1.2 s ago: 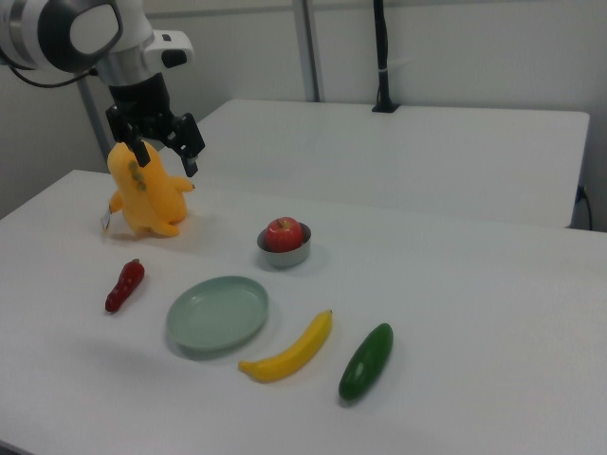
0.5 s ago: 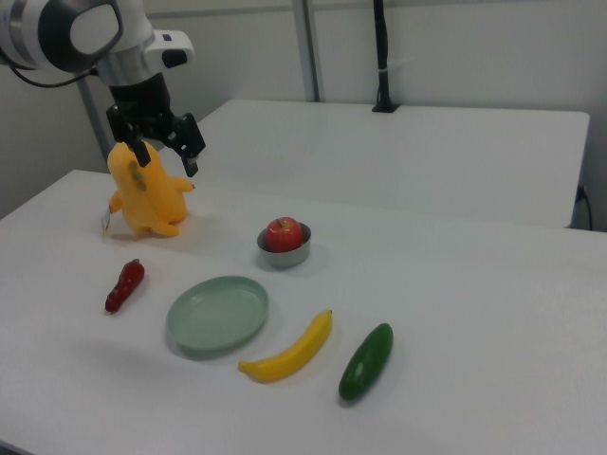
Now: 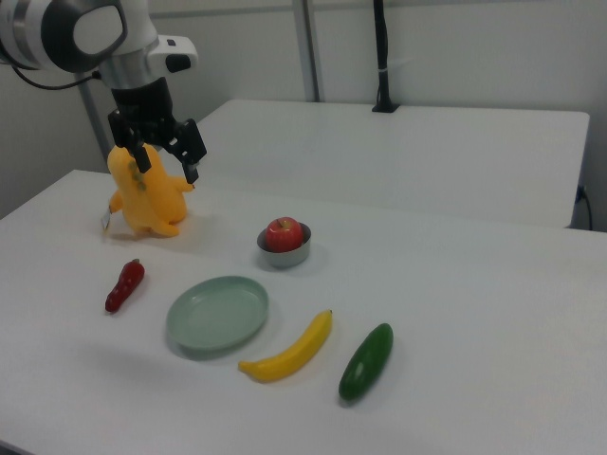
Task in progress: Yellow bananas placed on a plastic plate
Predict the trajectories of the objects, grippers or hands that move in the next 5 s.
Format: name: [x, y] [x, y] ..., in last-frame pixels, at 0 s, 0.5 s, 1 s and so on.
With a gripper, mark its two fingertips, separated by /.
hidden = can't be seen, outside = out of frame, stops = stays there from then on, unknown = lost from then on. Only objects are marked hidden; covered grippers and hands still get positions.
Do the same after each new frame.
yellow banana: [294, 354] [294, 354] [294, 354] [294, 354] [294, 354] [294, 354] [295, 357] [295, 352] [293, 333] [255, 296] [230, 280]
gripper: [193, 181]/[150, 171] [224, 190]/[176, 184] [300, 236]/[253, 226] [331, 299]/[286, 286] [335, 333]/[292, 320] [337, 348]/[296, 335] [328, 353]/[305, 346] [323, 353]/[309, 348] [321, 324]/[307, 320] [293, 283]/[278, 278] [243, 258]/[229, 254]

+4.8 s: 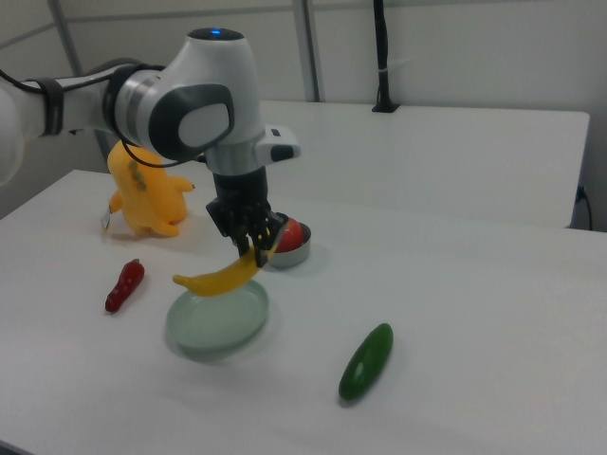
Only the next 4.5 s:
yellow banana: [232, 274] [227, 290] [222, 306] [219, 315] stops
gripper: [263, 265]/[248, 260] [232, 271]/[220, 265] [244, 305]/[233, 300] [241, 311]/[229, 305] [251, 308]/[221, 294] [241, 271]/[208, 256] [214, 217]/[178, 201] [170, 186]/[136, 171] [155, 183]/[119, 170] [178, 176]/[137, 167]

